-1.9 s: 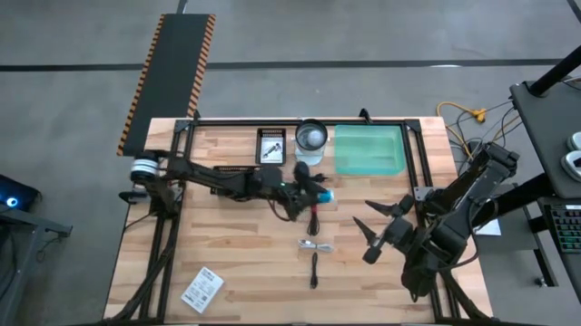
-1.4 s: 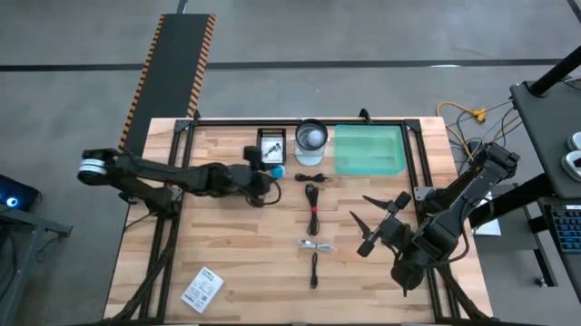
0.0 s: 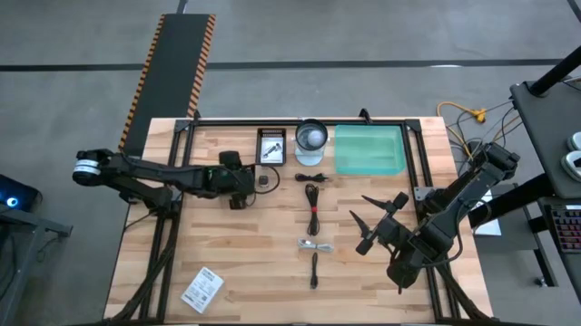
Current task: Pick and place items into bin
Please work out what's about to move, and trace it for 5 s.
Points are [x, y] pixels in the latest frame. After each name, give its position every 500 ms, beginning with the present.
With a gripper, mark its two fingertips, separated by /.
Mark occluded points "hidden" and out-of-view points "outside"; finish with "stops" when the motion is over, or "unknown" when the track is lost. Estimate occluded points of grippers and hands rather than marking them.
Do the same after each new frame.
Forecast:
robot's left gripper: [247, 167]/[250, 183] [265, 175]/[266, 191] [265, 169]/[266, 185] [266, 173]/[266, 188] [265, 174]/[265, 185] [265, 173]/[266, 185] [264, 174]/[265, 186] [266, 174]/[266, 185] [267, 175]/[267, 182] [268, 175]/[267, 182] [249, 166]/[250, 173]

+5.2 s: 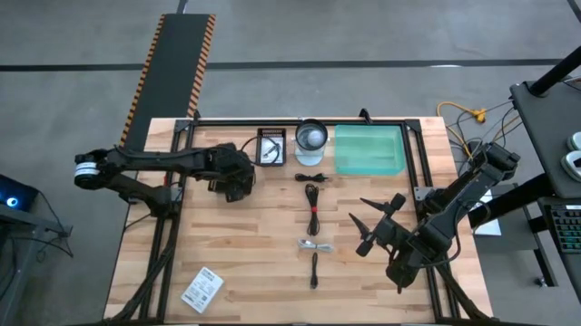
white cable bundle: [315, 245] [315, 245] [315, 245] [315, 245] [315, 245] [316, 245] [319, 242] [335, 216] [354, 172] [357, 148] hidden
robot's left gripper: [242, 170]/[243, 177] [239, 165]/[242, 180] [266, 163]/[267, 180] stops
robot's right gripper: [349, 212]/[358, 199] [349, 212]/[358, 199] [349, 212]/[358, 198] [332, 240]/[333, 224] [324, 253]/[323, 239] [323, 253]/[322, 241] [326, 253]/[325, 252] [338, 219]/[338, 218] [365, 172]/[365, 172] [357, 157]/[358, 157] [358, 155]/[362, 152]

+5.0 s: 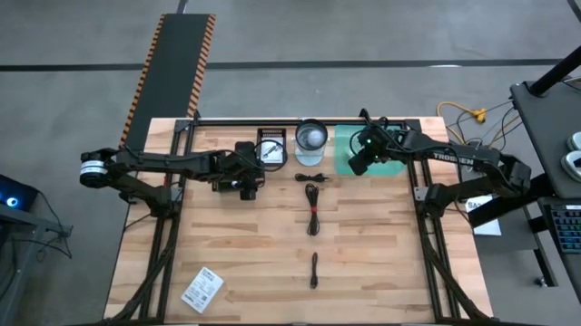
black cable with red tie: [313, 209] [313, 209] [313, 209] [312, 209] [312, 209] [312, 209] [312, 209] [312, 209] [313, 209] [323, 198] [344, 173]
robot's right gripper: [358, 155]/[362, 152] [334, 174]/[336, 168] [326, 228]/[321, 221] [314, 231]/[309, 223] [310, 231]/[306, 226] [306, 229]/[304, 227] [303, 231]/[298, 223] [307, 228]/[301, 220] [310, 228]/[307, 224] [314, 226]/[314, 226] [335, 182]/[335, 182]

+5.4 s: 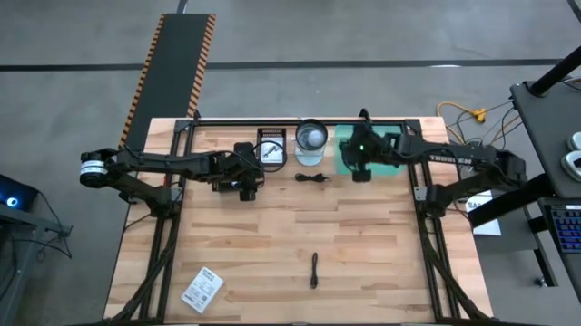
short black cable bundle: [311, 177] [311, 177] [311, 177] [314, 180] [317, 182] [321, 182] hidden hidden hidden [373, 154] [373, 154]
robot's right gripper: [347, 151]/[347, 151] [348, 150]/[351, 141] [325, 189]/[324, 179] [317, 187]/[317, 177] [315, 186]/[315, 179] [324, 184]/[324, 183] [356, 153]/[356, 152] [369, 152]/[372, 146] [337, 186]/[338, 177] [325, 242]/[320, 233] [317, 264]/[311, 257]

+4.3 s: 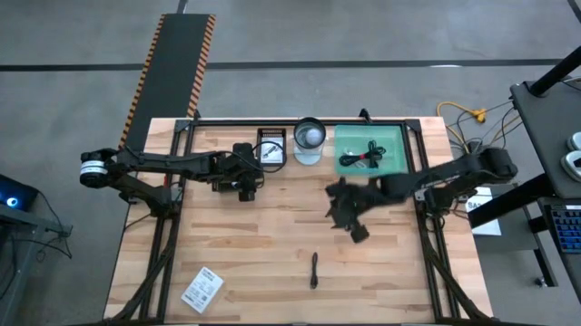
thin black cable bundle: [314, 271] [314, 271] [312, 270] [319, 252] [348, 187] [363, 155] hidden hidden hidden hidden hidden
robot's left gripper: [260, 164]/[262, 180] [260, 164]/[262, 180] [260, 164]/[262, 180] [260, 164]/[262, 180] [260, 164]/[262, 180] [260, 164]/[262, 180] [260, 164]/[262, 180] [252, 178]/[255, 193] [238, 222]/[243, 235] [213, 256]/[224, 265] [194, 272]/[208, 280]
robot's right gripper: [330, 226]/[325, 217] [318, 258]/[312, 251] [316, 266]/[309, 259] [321, 252]/[321, 252] [360, 178]/[360, 178] [376, 158]/[376, 158] [369, 150]/[372, 145] [341, 144]/[346, 137] [332, 152]/[336, 145] [328, 155]/[332, 149] [321, 157]/[324, 152]

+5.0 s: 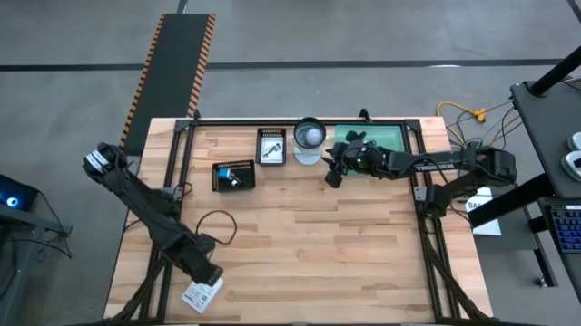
white printed packet: [202, 290] [202, 290] [202, 290] [202, 290] [202, 290] [199, 297] [197, 302] [199, 301] [203, 294] [209, 284] [215, 264]
robot's left gripper: [194, 272]/[208, 280] [198, 275]/[211, 285] [199, 273]/[209, 286] [210, 266]/[210, 283] [213, 267]/[209, 282] [209, 277]/[205, 286] [203, 285]/[203, 285] [203, 285]/[203, 285] [203, 278]/[203, 278] [210, 269]/[210, 269] [216, 245]/[216, 245]

